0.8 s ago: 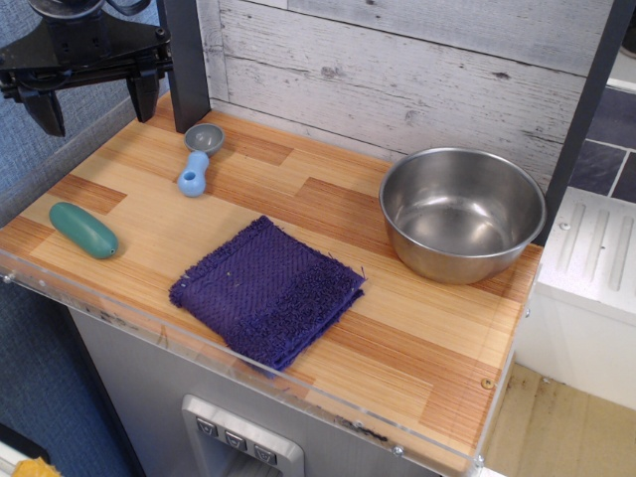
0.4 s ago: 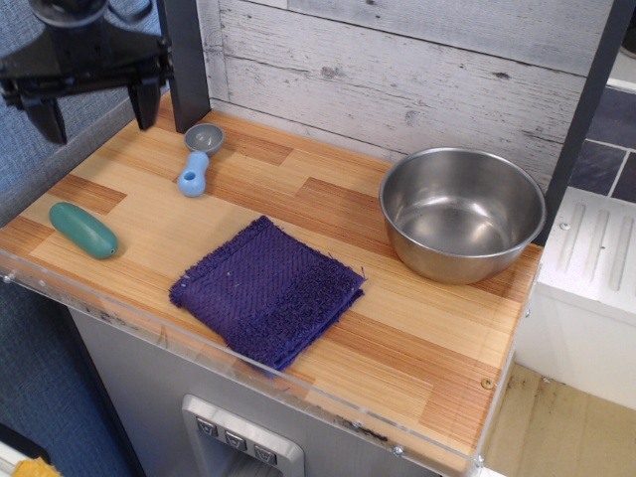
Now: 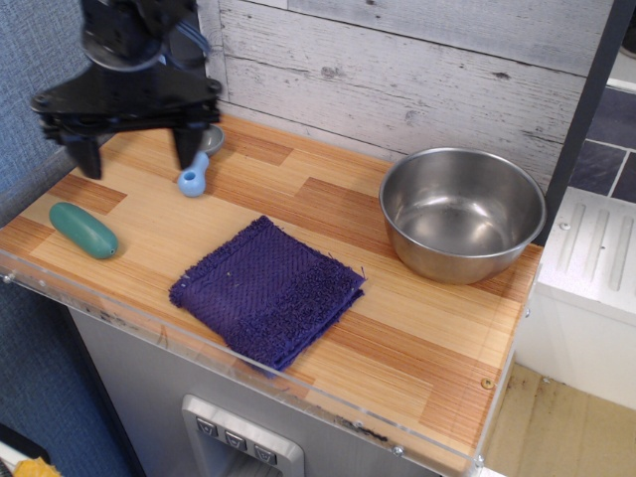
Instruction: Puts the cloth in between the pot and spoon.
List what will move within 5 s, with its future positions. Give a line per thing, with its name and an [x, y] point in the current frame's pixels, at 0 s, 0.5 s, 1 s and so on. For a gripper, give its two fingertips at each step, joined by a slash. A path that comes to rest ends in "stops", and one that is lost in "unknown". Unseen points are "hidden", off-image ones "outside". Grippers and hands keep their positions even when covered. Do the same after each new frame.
purple cloth: [267, 292] [267, 292] [267, 292] [267, 292] [267, 273] [267, 249] [277, 216] [294, 195] [304, 182] [302, 185] [299, 188]
black robot gripper: [94, 179]/[186, 168] [129, 249]/[222, 247] [162, 294]/[254, 298] [191, 301]/[279, 307] [202, 287]/[285, 292] [208, 268]/[285, 271] [225, 238]/[296, 238] [244, 214]/[314, 214] [256, 200]/[324, 200] [250, 174]/[321, 173] [240, 130]/[316, 127]

